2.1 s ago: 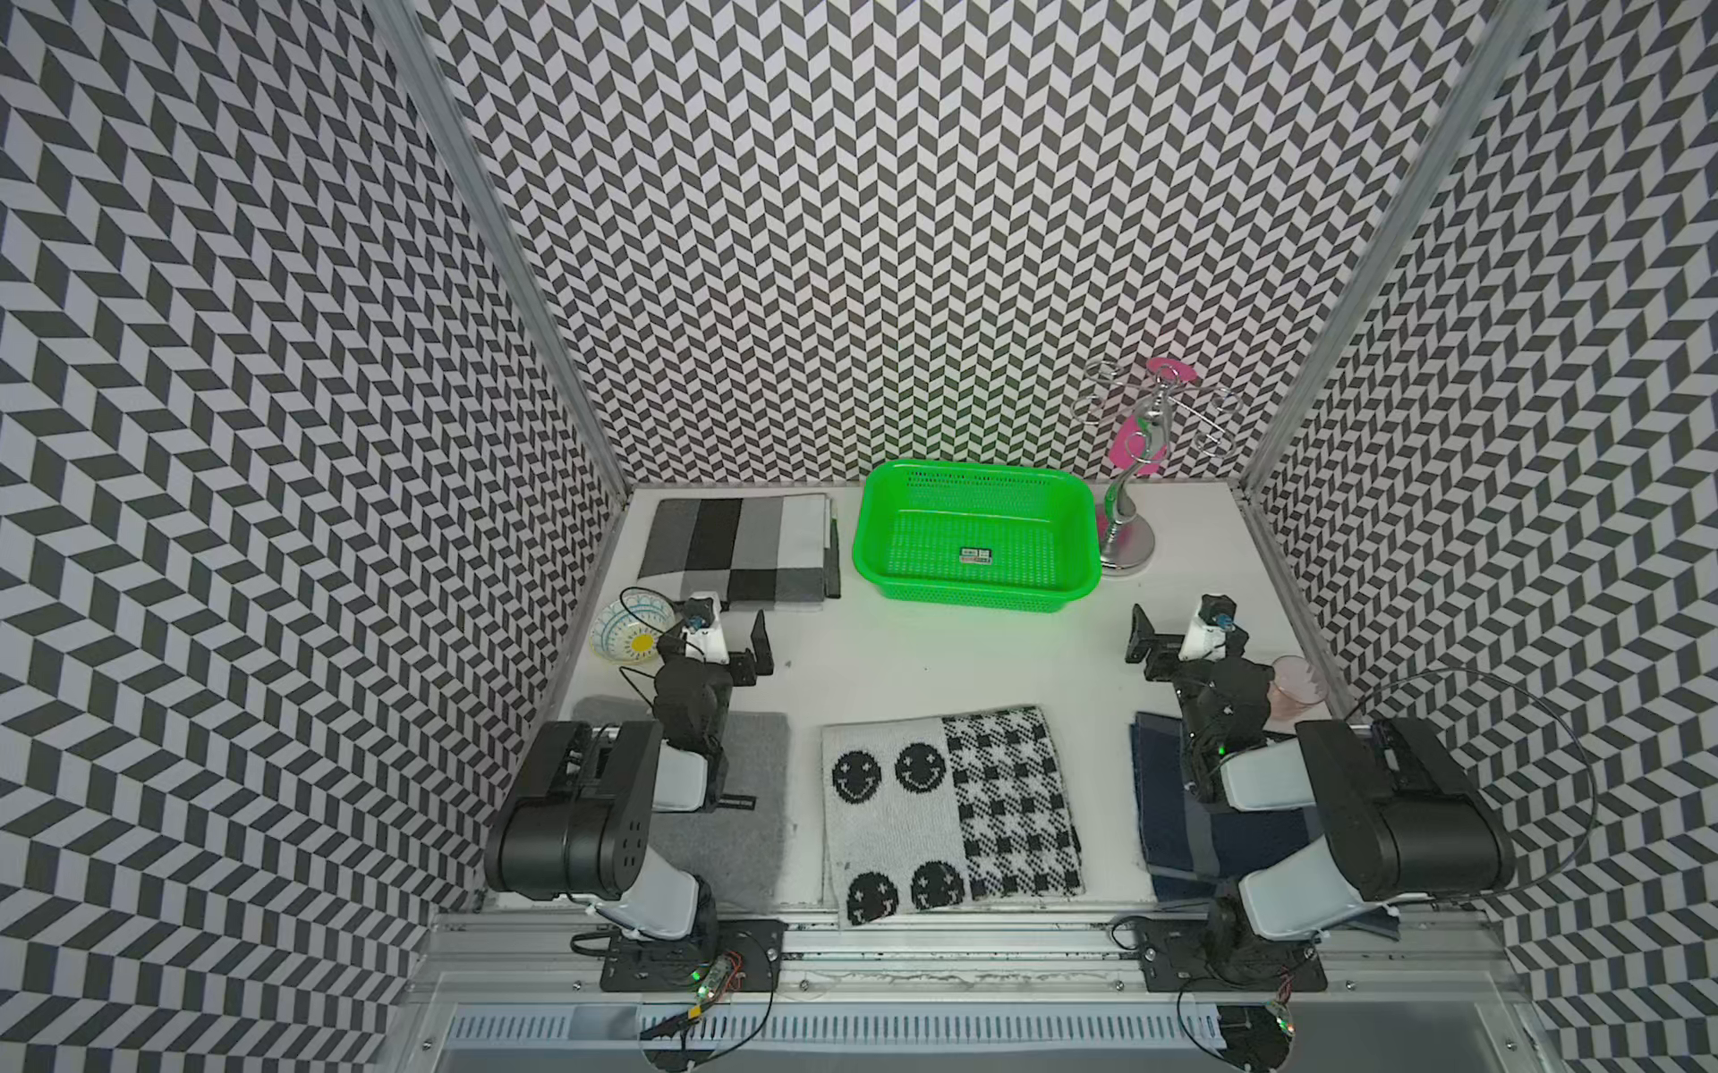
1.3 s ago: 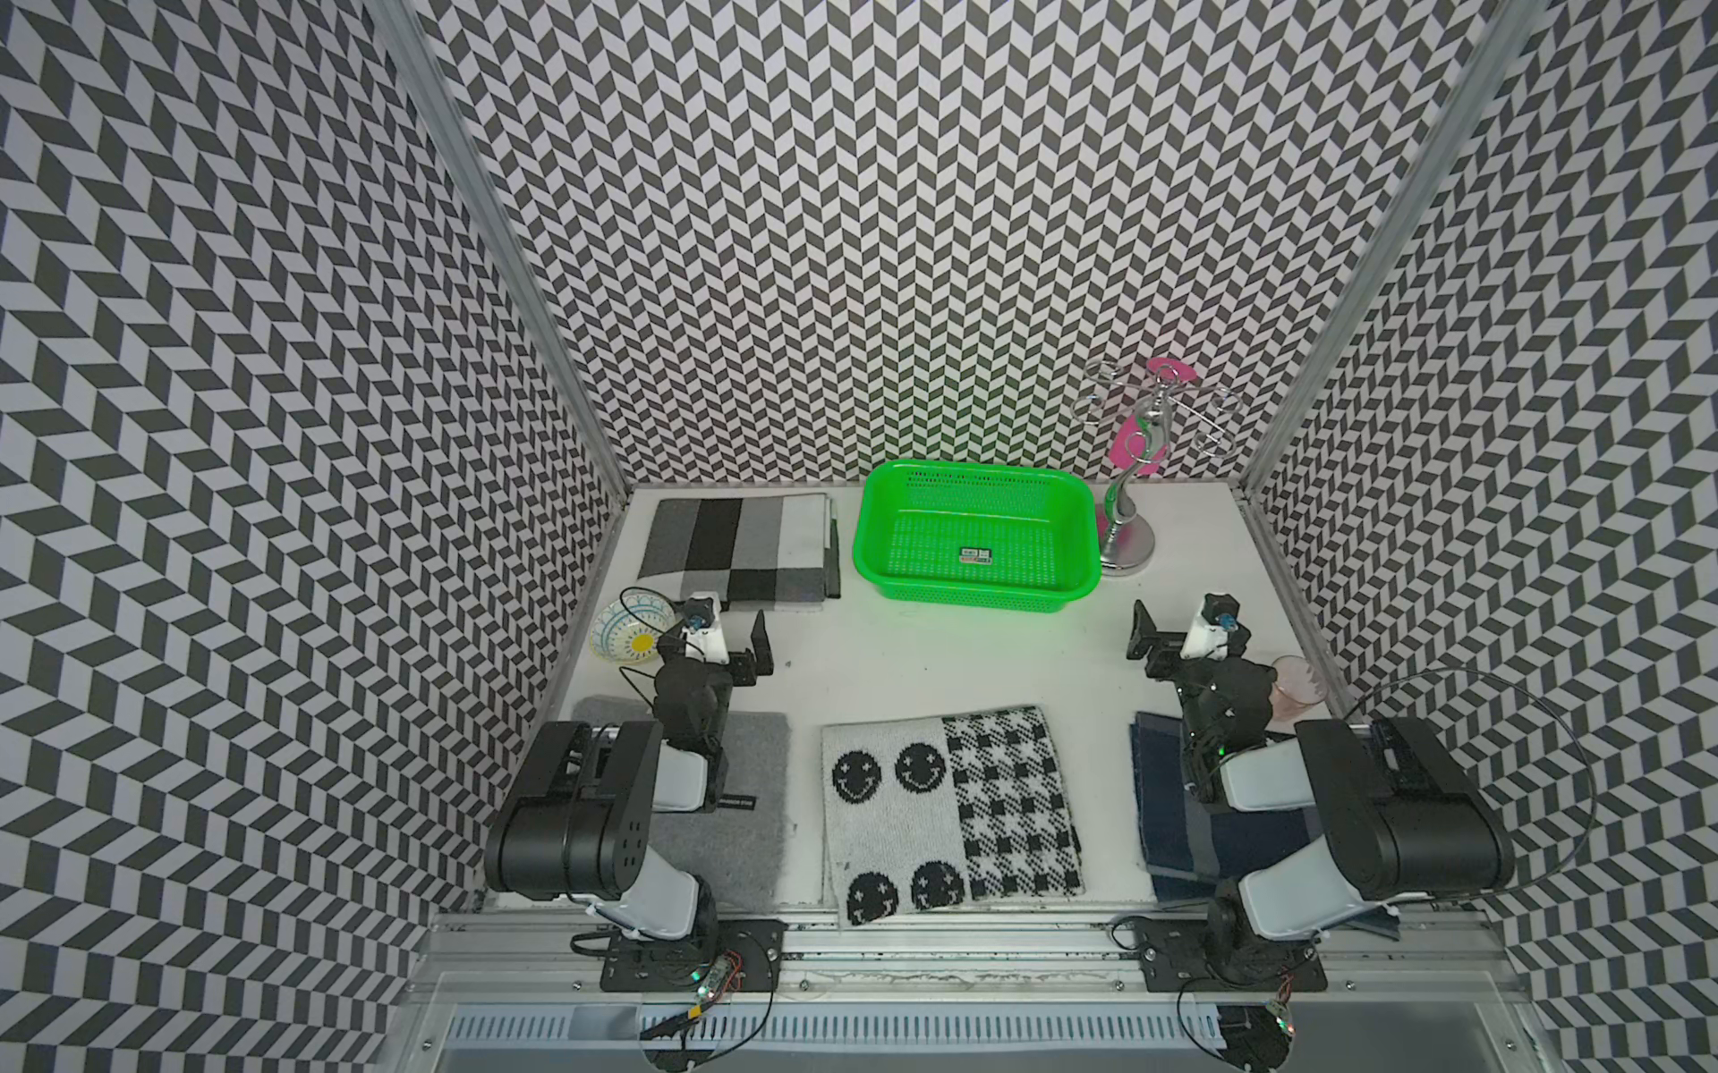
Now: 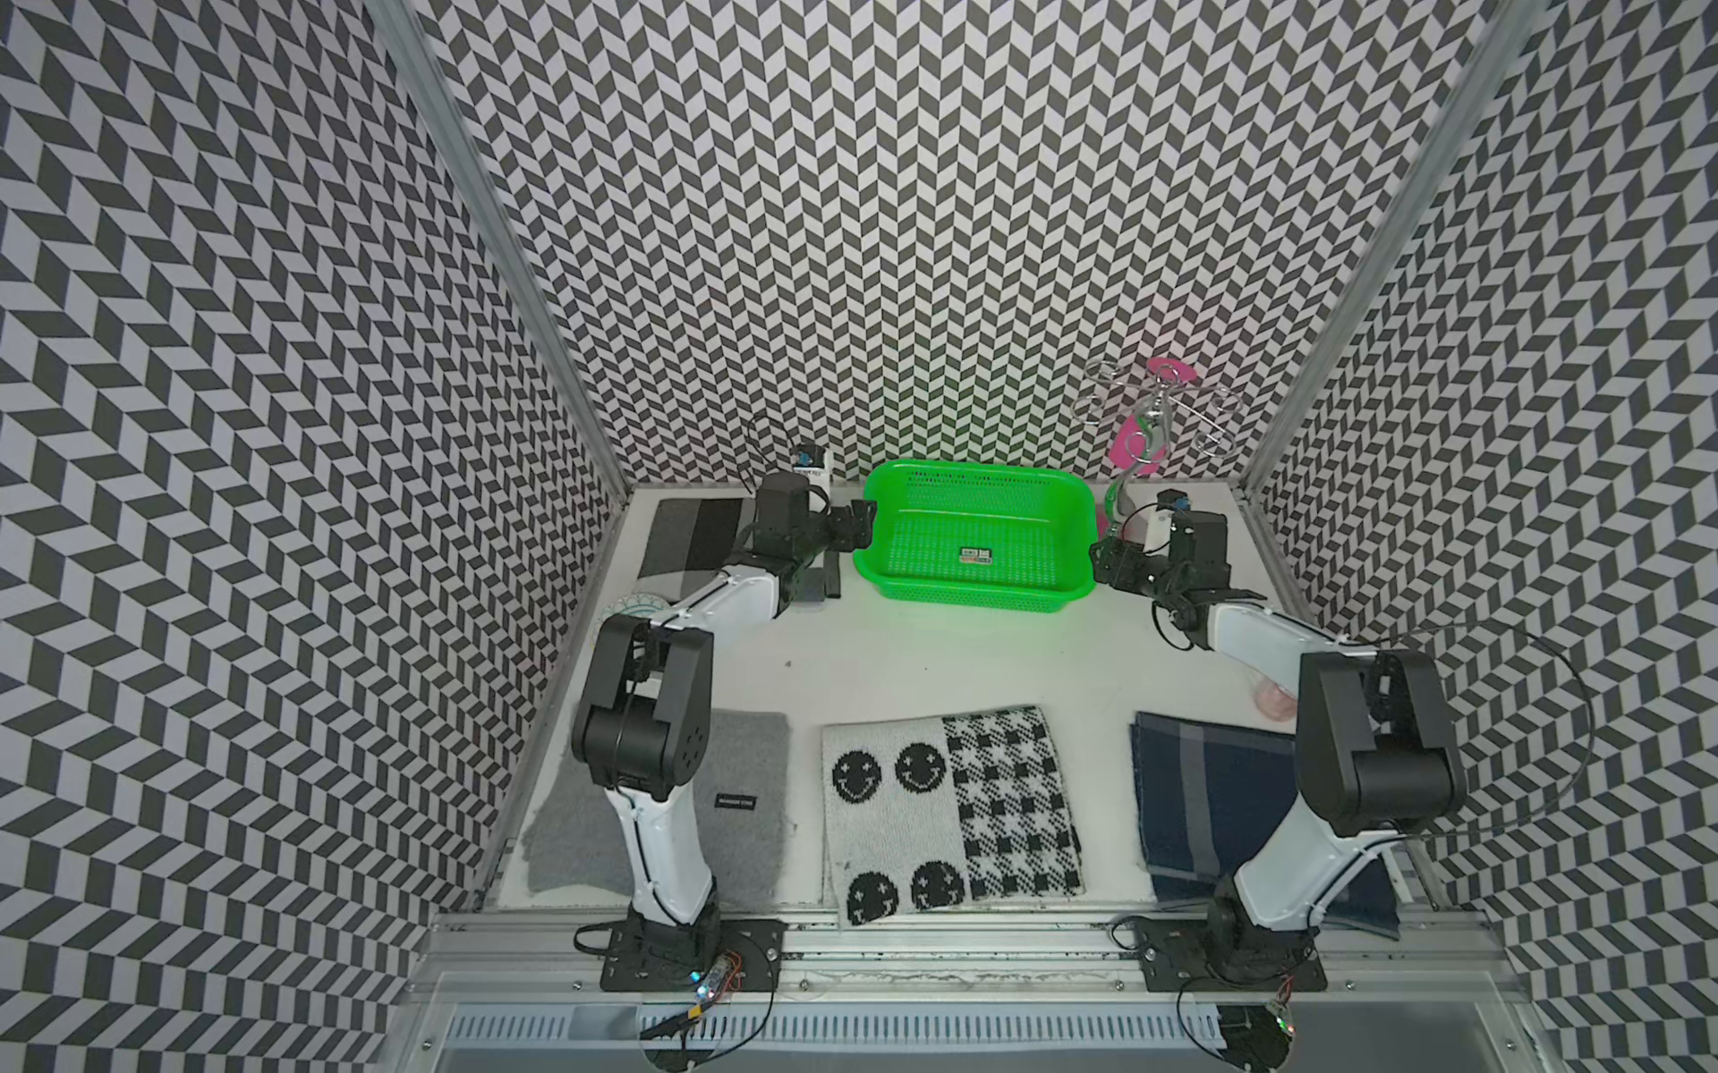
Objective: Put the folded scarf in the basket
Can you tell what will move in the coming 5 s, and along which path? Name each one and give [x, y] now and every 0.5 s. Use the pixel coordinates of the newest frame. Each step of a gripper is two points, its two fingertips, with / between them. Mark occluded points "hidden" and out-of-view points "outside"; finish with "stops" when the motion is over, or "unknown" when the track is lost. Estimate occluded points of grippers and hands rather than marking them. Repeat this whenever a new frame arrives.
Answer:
green plastic basket: [977, 534] [977, 535] [977, 538] [979, 553] [975, 560] [975, 582] [965, 582] stops
robot's left gripper: [826, 502]/[873, 504] [844, 521]/[880, 520] [850, 543]/[870, 543] [844, 563]/[862, 562] [844, 576]/[858, 576] [839, 595]/[853, 595] [827, 604]/[853, 603] [811, 595]/[853, 591] [806, 692]/[849, 680] [816, 772]/[859, 755] [825, 786]/[870, 770]
robot's right gripper: [1091, 549]/[1135, 559] [1075, 554]/[1114, 565] [1073, 565]/[1097, 570] [1065, 594]/[1090, 599] [1068, 601]/[1094, 607] [1059, 601]/[1085, 607] [1048, 589]/[1076, 593] [1047, 582]/[1083, 587] [1069, 585]/[1108, 591] [1060, 696]/[1094, 699] [1038, 752]/[1072, 757]

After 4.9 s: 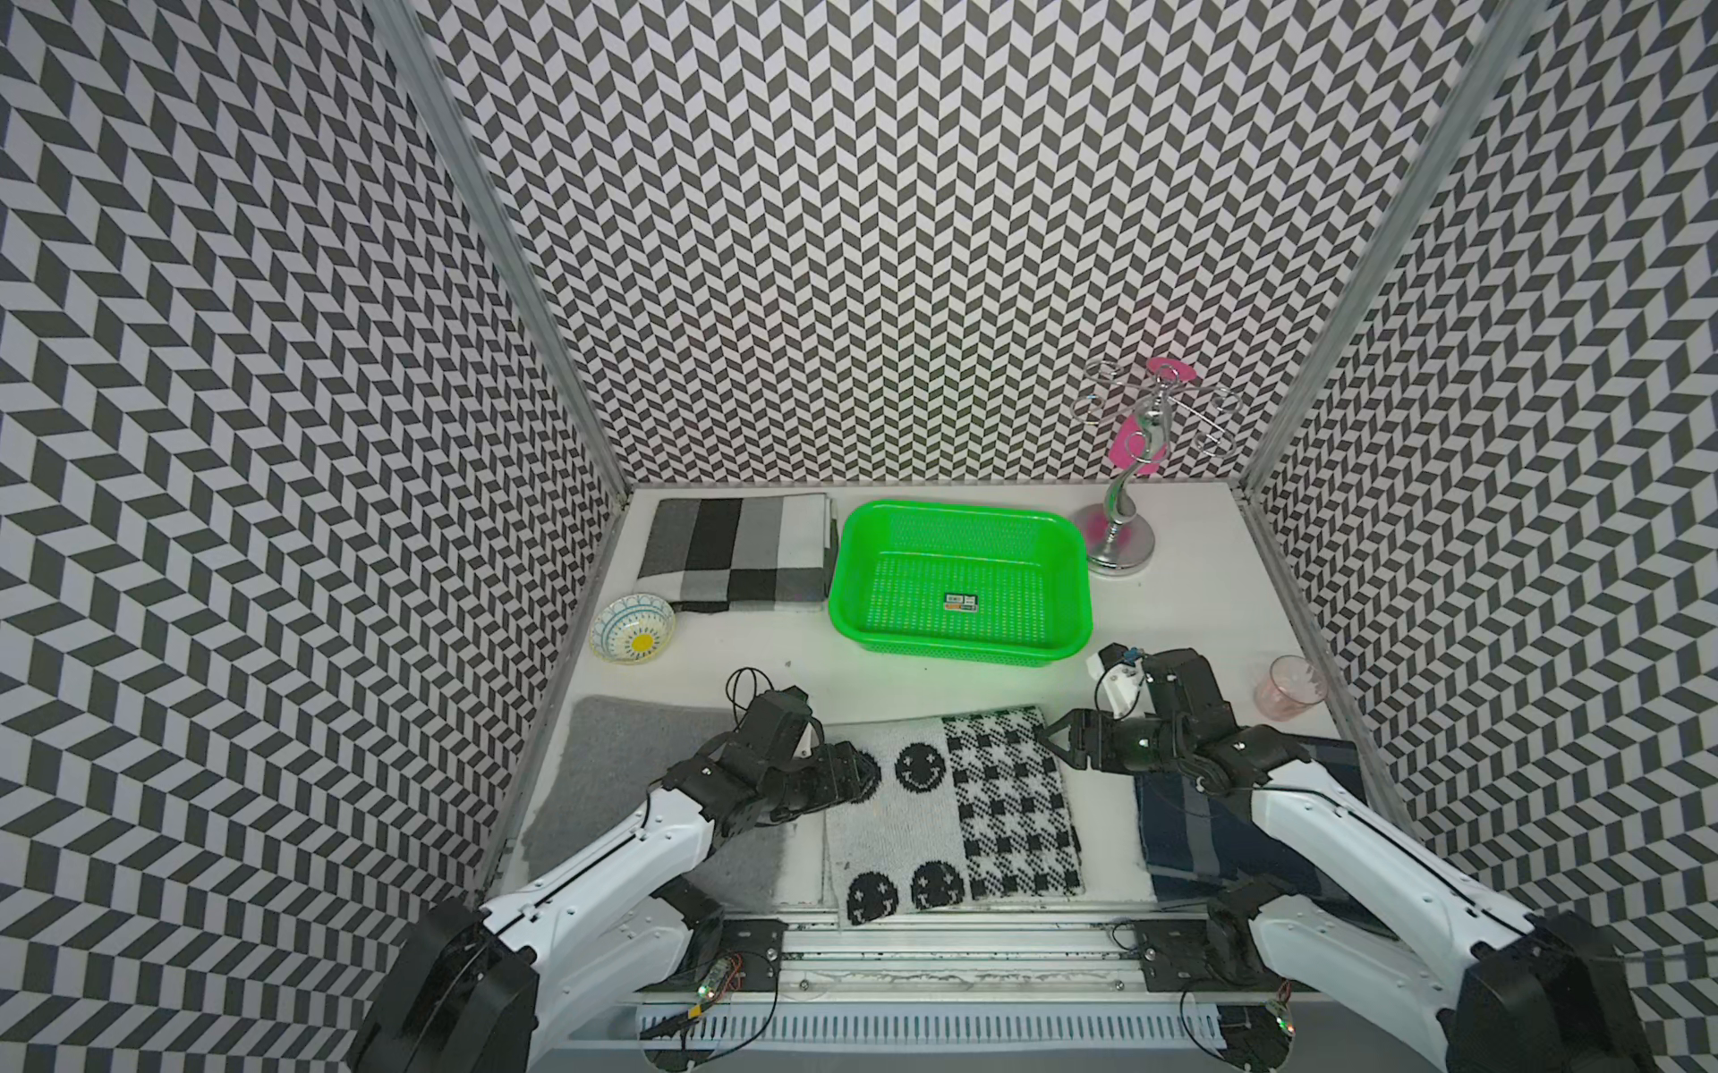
smiley and houndstooth scarf: [948, 813] [948, 813] [948, 802] [948, 787] [948, 773] [948, 773] [948, 773] [950, 768] [955, 707] [961, 654] [972, 595]
robot's left gripper: [826, 788]/[871, 771] [830, 787]/[874, 770] [849, 783]/[881, 770] [877, 738]/[898, 734] [860, 725]/[901, 718] [851, 743]/[893, 736] [877, 747]/[905, 745] [898, 738]/[902, 737] [921, 666]/[925, 666] [929, 613]/[933, 613] [924, 552]/[929, 552]
robot's right gripper: [1039, 740]/[1073, 745] [1029, 775]/[1062, 781] [1014, 780]/[1033, 782] [1016, 757]/[1028, 759] [1023, 752]/[1053, 756] [1030, 751]/[1063, 757] [1001, 751]/[1023, 753] [1008, 754]/[1010, 754] [998, 689]/[1002, 689] [1002, 638]/[1006, 637] [1018, 581]/[1023, 581]

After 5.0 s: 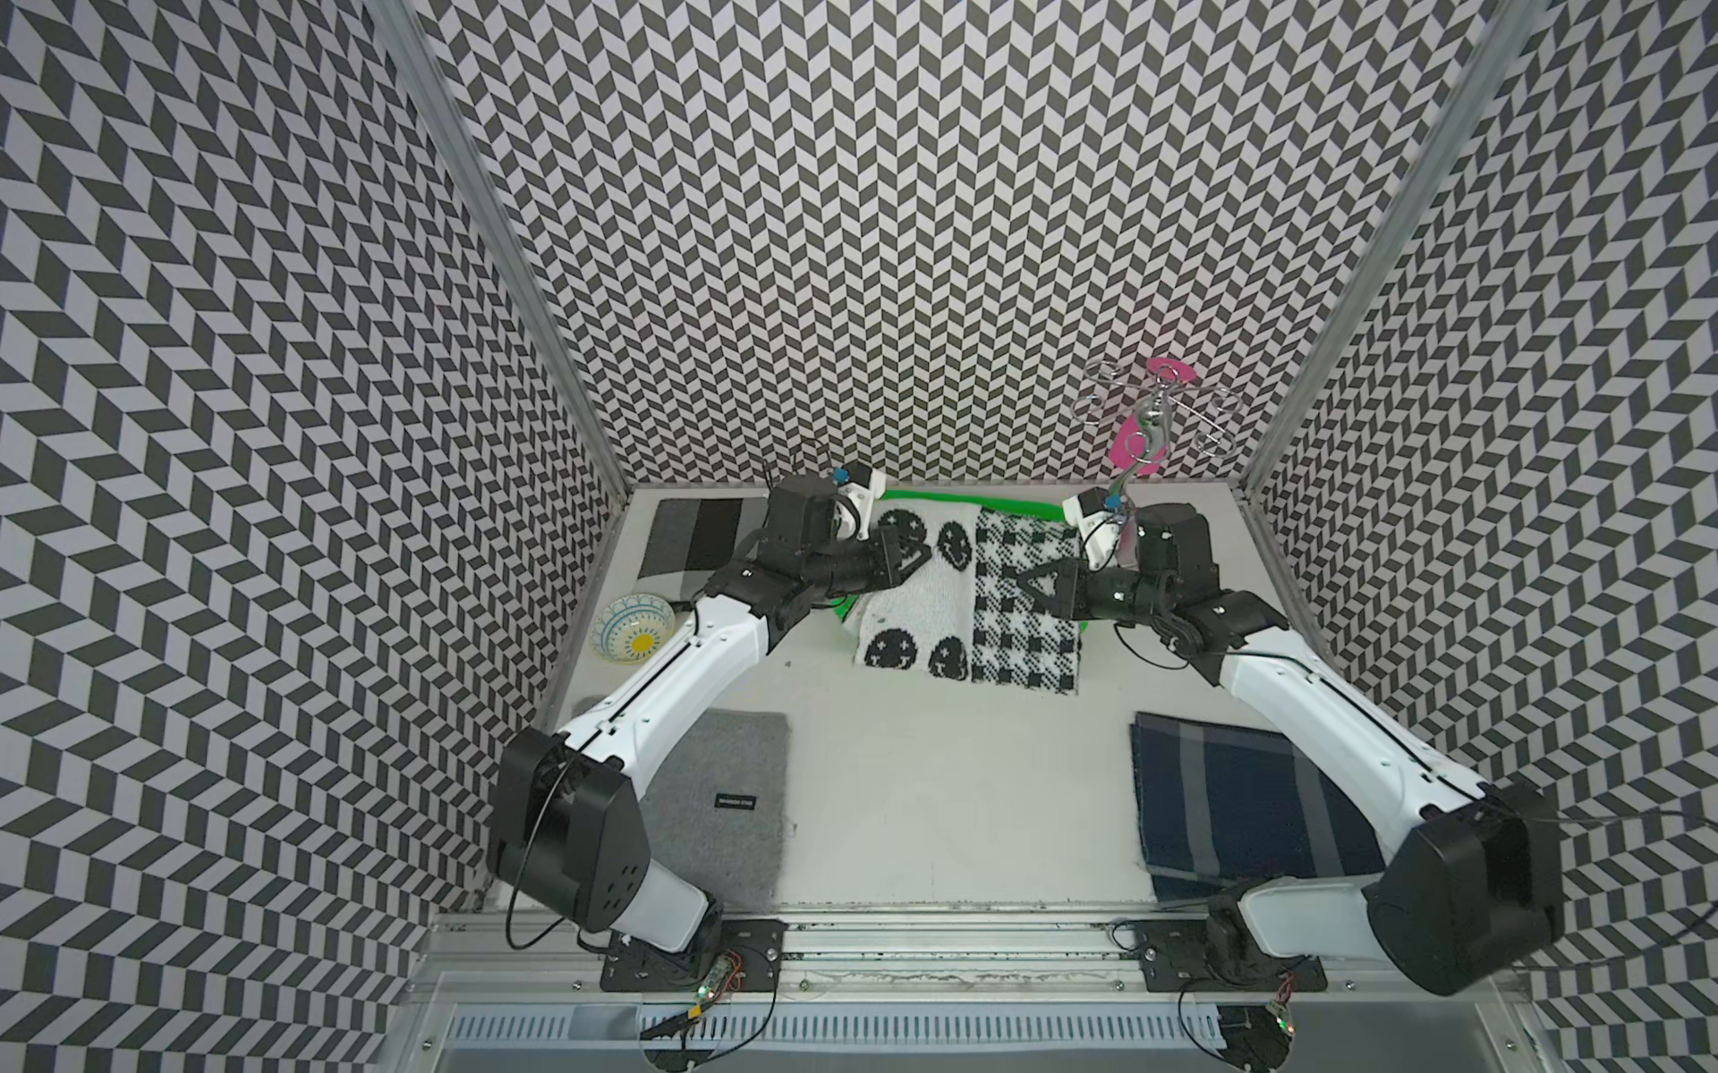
plain gray folded scarf: [668, 802] [668, 802] [668, 802] [668, 802] [668, 802] [668, 802] [668, 802] [668, 802] [668, 802] [668, 802] [713, 793]
robot's left gripper: [924, 552]/[929, 552] [921, 532]/[924, 531] [918, 550]/[922, 548] [911, 560]/[915, 559] [899, 567]/[916, 563] [891, 561]/[917, 556] [875, 528]/[908, 524] [821, 539]/[857, 531] [757, 585]/[789, 570] [750, 597]/[781, 581] [750, 597]/[781, 581]
robot's right gripper: [1018, 581]/[1023, 581] [1020, 550]/[1024, 551] [1018, 561]/[1023, 562] [1013, 573]/[1021, 573] [1014, 564]/[1045, 564] [1033, 554]/[1066, 552] [1023, 542]/[1057, 540] [925, 639]/[957, 631] [831, 731]/[861, 720] [775, 773]/[804, 763] [774, 786]/[776, 785]

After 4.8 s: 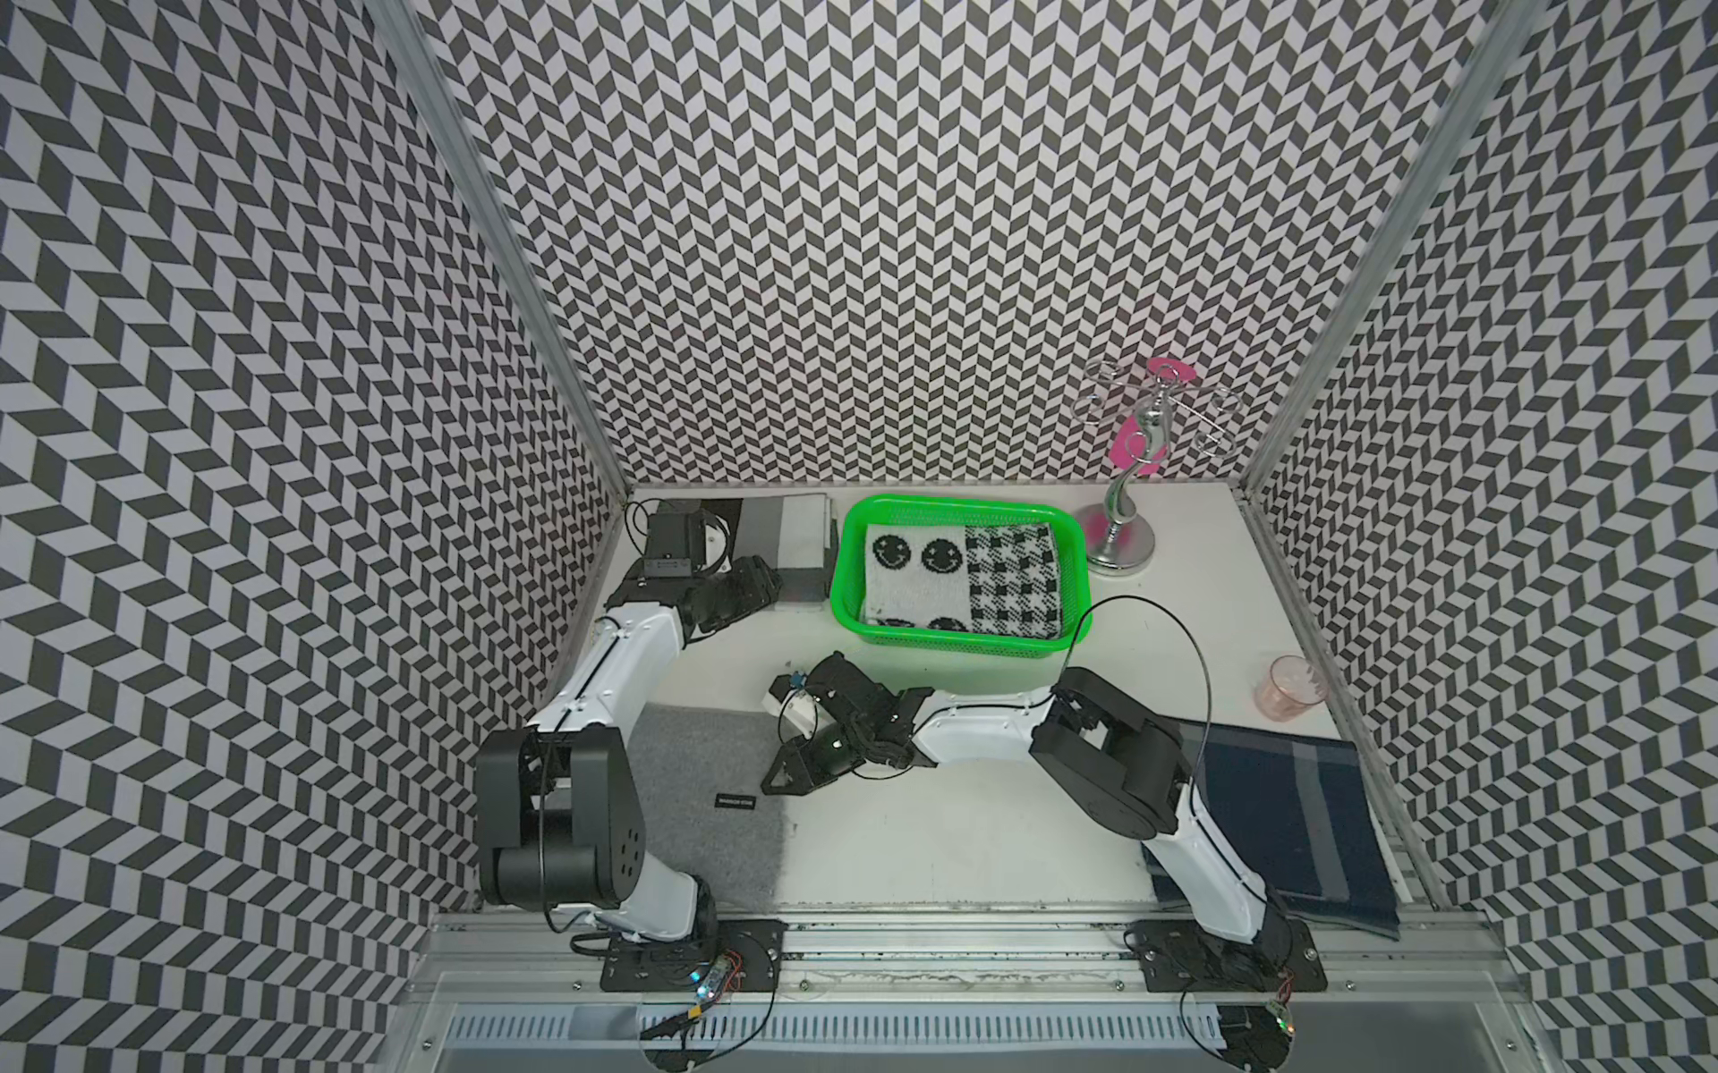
plain gray folded scarf: [668, 802] [803, 774] [904, 749] [913, 746] [913, 746] [923, 748] [934, 750] [946, 737] [953, 715] [960, 693] [976, 610]
robot's left gripper: [749, 597]/[780, 580] [758, 605]/[787, 588] [798, 655]/[828, 641] [807, 699]/[839, 685] [796, 721]/[831, 708] [845, 725]/[870, 718] [865, 729]/[869, 728] [887, 707]/[891, 707] [910, 657]/[914, 656] [906, 670]/[911, 669] [918, 573]/[923, 572]
robot's right gripper: [763, 787]/[774, 782] [882, 761]/[884, 761] [1006, 737]/[1010, 737] [1002, 730]/[1027, 731] [1004, 745]/[1030, 751] [972, 741]/[995, 745] [976, 749]/[983, 750] [980, 732]/[987, 732] [985, 686]/[991, 685] [995, 701]/[1002, 700] [1019, 594]/[1026, 593]

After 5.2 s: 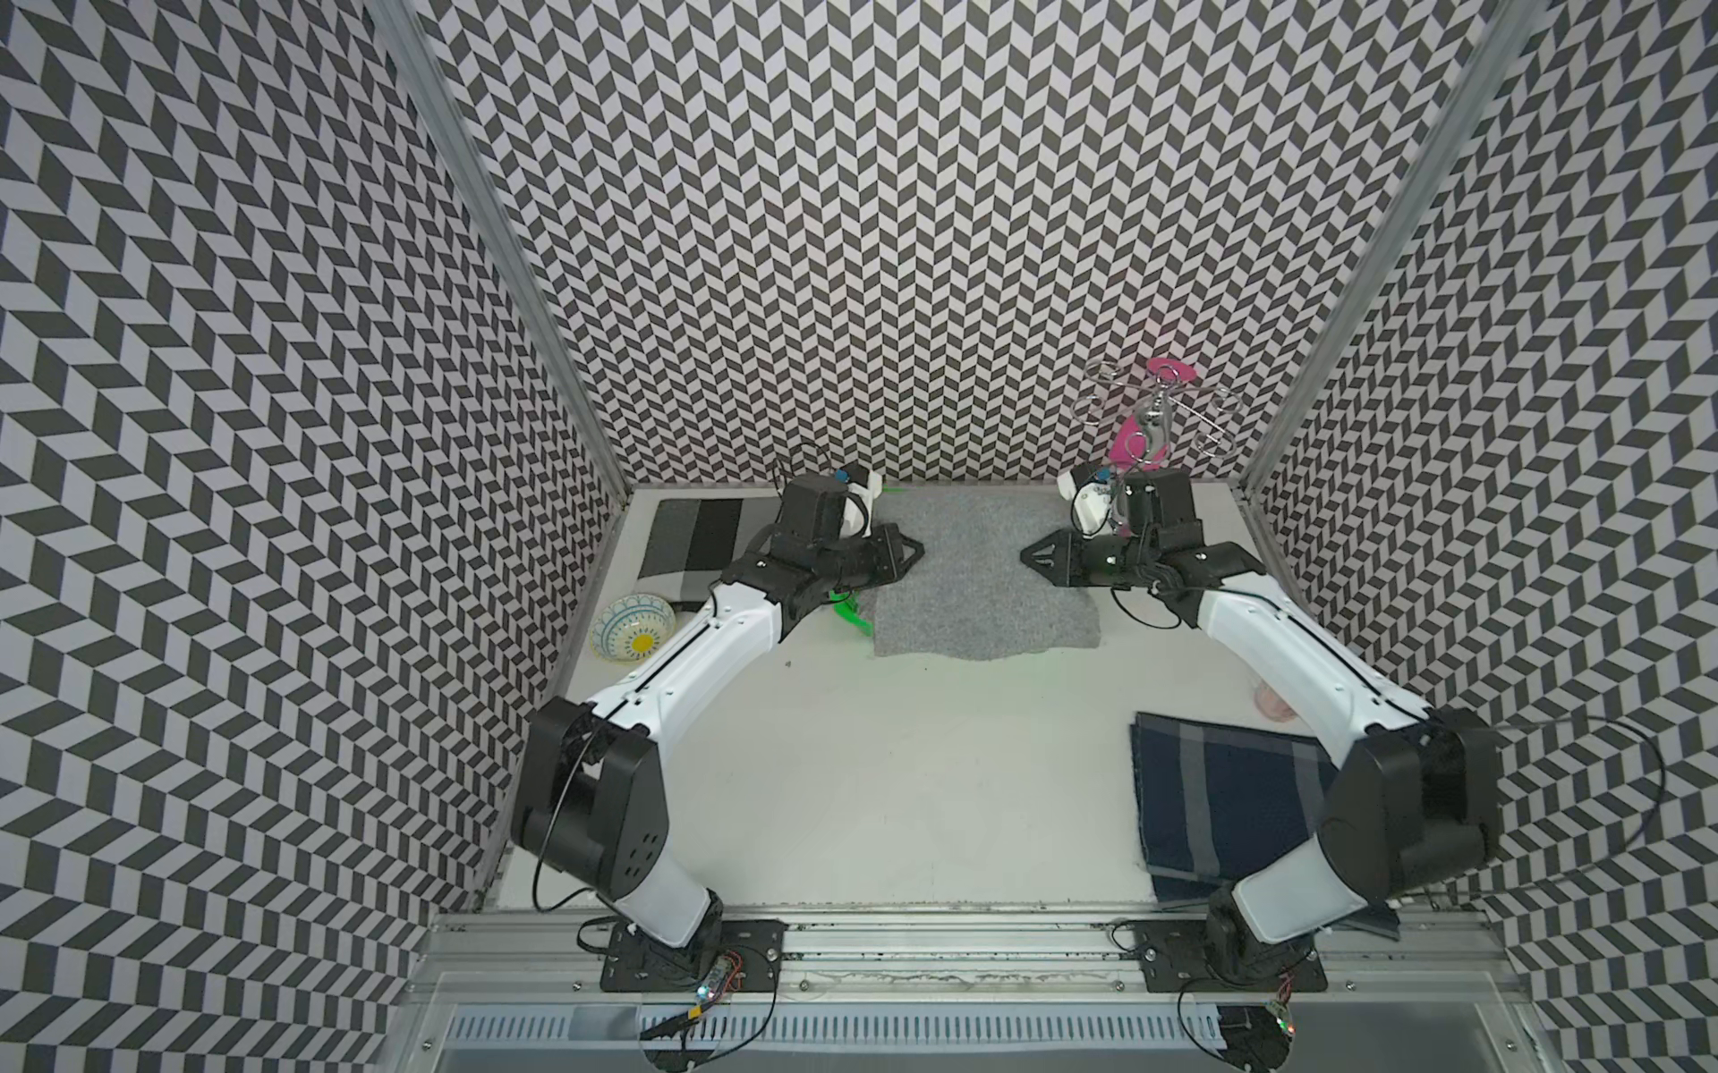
robot's left gripper: [918, 550]/[923, 549] [921, 530]/[925, 529] [918, 538]/[922, 538] [908, 542]/[921, 541] [896, 546]/[909, 544] [869, 531]/[894, 527] [903, 516]/[924, 514] [891, 553]/[915, 550] [964, 596]/[991, 597] [940, 589]/[966, 590] [924, 612]/[948, 612]
robot's right gripper: [1024, 555]/[1031, 555] [1018, 550]/[1025, 551] [1022, 560]/[1029, 560] [1024, 560]/[1048, 561] [1032, 554]/[1055, 555] [1050, 532]/[1078, 534] [1022, 526]/[1044, 528] [1029, 553]/[1051, 553] [1077, 603]/[1104, 609] [1127, 755]/[1171, 767] [1133, 769]/[1165, 779]

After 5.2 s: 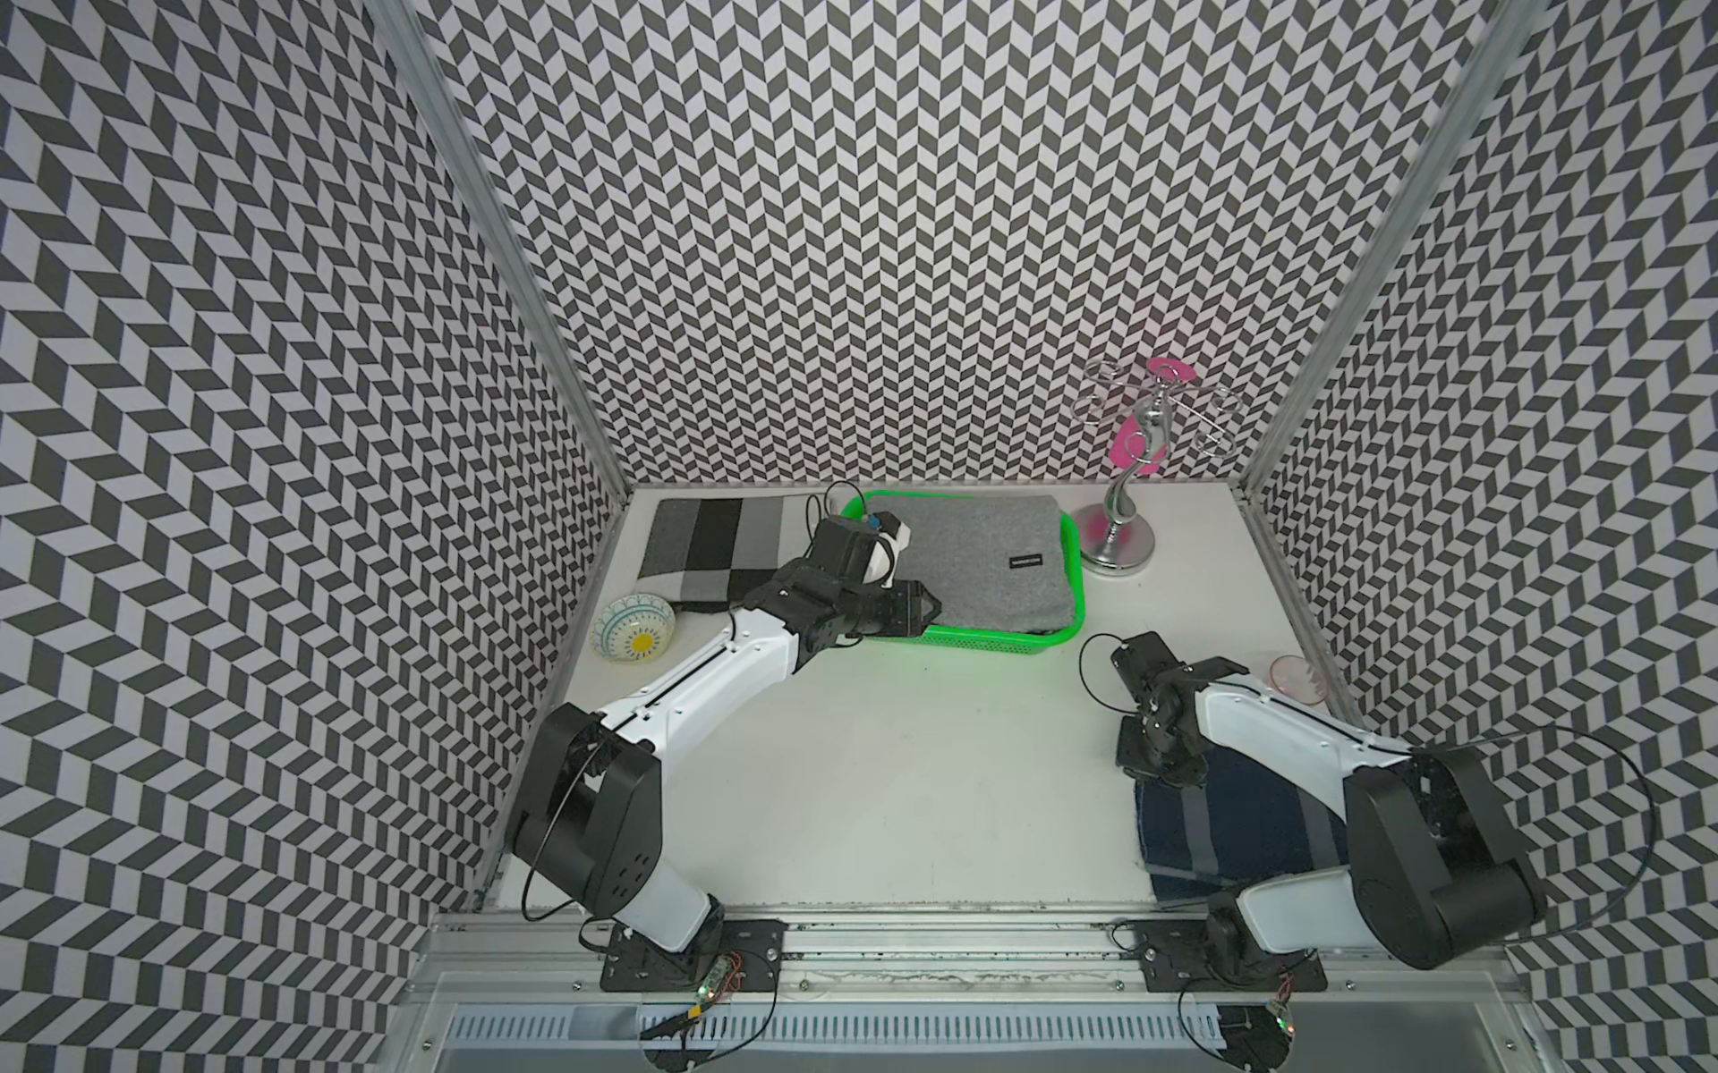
navy striped folded scarf: [1259, 821] [1145, 789] [1060, 764] [1044, 759] [1044, 759] [1038, 759] [985, 744] [953, 732] [956, 734] [965, 734] [974, 732]
robot's left gripper: [917, 608]/[941, 608] [896, 638]/[920, 638] [880, 673]/[903, 671] [901, 727]/[931, 721] [921, 747]/[954, 738] [974, 752]/[981, 750] [880, 720]/[893, 716] [865, 714]/[893, 704] [890, 717]/[907, 711] [905, 720]/[910, 719] [920, 706]/[925, 705]
robot's right gripper: [1140, 776]/[1155, 780] [1058, 760]/[1066, 761] [923, 725]/[948, 729] [1033, 681]/[1057, 690] [1084, 691]/[1108, 700] [1093, 689]/[1118, 698] [1076, 707]/[1100, 715] [1042, 709]/[1068, 719] [1006, 718]/[1022, 720] [1016, 724]/[1021, 725] [1031, 721]/[1035, 721]

